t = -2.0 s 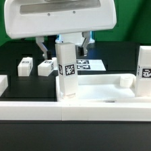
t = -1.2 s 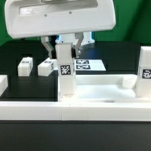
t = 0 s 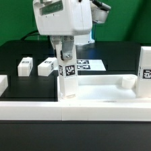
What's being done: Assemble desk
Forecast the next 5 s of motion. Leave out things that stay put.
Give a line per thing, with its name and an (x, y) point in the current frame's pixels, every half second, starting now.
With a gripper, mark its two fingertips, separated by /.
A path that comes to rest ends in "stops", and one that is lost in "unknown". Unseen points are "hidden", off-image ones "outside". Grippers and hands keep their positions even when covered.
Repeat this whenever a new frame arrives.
white desk leg: (67, 71) (67, 71) (67, 71) (67, 71) (69, 71) (68, 71) (67, 71) (69, 71) (72, 71) stops
gripper: (60, 58)/(66, 59) (57, 57)/(78, 59) (53, 58)/(84, 57) (53, 59)/(86, 57) (59, 59)/(77, 58) (61, 59)/(75, 58) (59, 59)/(73, 59) (62, 59)/(72, 59) (67, 58)/(73, 60) (64, 58)/(87, 61) (60, 60)/(91, 60)

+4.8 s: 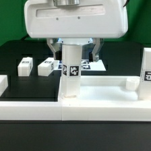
gripper: (61, 59)/(90, 61) (58, 61)/(91, 60) (56, 62)/(86, 60) (64, 62)/(78, 61) (63, 61)/(77, 61) (62, 61)/(76, 61) (64, 61)/(73, 63) (62, 61)/(74, 64) (60, 61)/(87, 64) (54, 62)/(87, 62) (52, 63)/(83, 60)

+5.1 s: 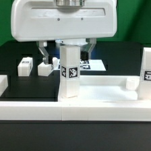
gripper: (52, 63)/(82, 60) (61, 62)/(74, 61) (60, 62)/(75, 61) (61, 62)/(74, 62) (65, 61)/(75, 63) (67, 61)/(73, 64) (62, 61)/(78, 65) (60, 63)/(88, 66) (56, 65)/(89, 64) (55, 65)/(86, 63) (63, 65)/(77, 63)

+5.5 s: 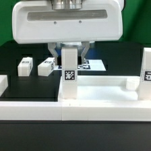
gripper: (62, 64)/(77, 64) (62, 63)/(75, 64) (66, 63)/(74, 65) (65, 62)/(76, 66) (57, 62)/(84, 65) (55, 64)/(87, 64) (53, 65)/(85, 63) (54, 65)/(83, 63) (62, 65)/(76, 64) (60, 64)/(75, 64) (61, 64)/(76, 64)

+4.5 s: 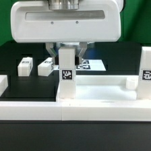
gripper: (60, 64)/(75, 64) (61, 64)/(76, 64) (54, 63)/(85, 64) (72, 39)/(101, 39) (72, 41)/(101, 41) (79, 44)/(104, 45) (82, 46)/(104, 48) (83, 49)/(104, 51) (88, 52)/(100, 56) (94, 54)/(98, 60) (93, 65)/(97, 73)

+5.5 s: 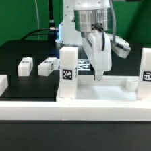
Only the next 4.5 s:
white desk leg: (68, 73) (68, 73) (68, 72) (69, 72) (71, 72) (74, 72) (84, 72) (104, 70) (119, 67) (125, 64)
white desk top: (106, 93) (106, 93) (104, 92) (105, 91) (104, 90) (100, 88) (96, 86) (94, 84) (97, 82) (101, 81)
white desk leg: (147, 75) (147, 75) (145, 73) (145, 72) (144, 70) (140, 66) (135, 62) (127, 57) (119, 54) (113, 52)
gripper: (94, 71)/(99, 80) (92, 77)/(97, 87) (89, 80)/(91, 83) (89, 81)/(89, 82) (84, 80)/(85, 81) (77, 80)/(79, 81) (69, 80)/(71, 81) (67, 80)/(69, 81) (71, 82)/(74, 82) (70, 82)/(73, 82)

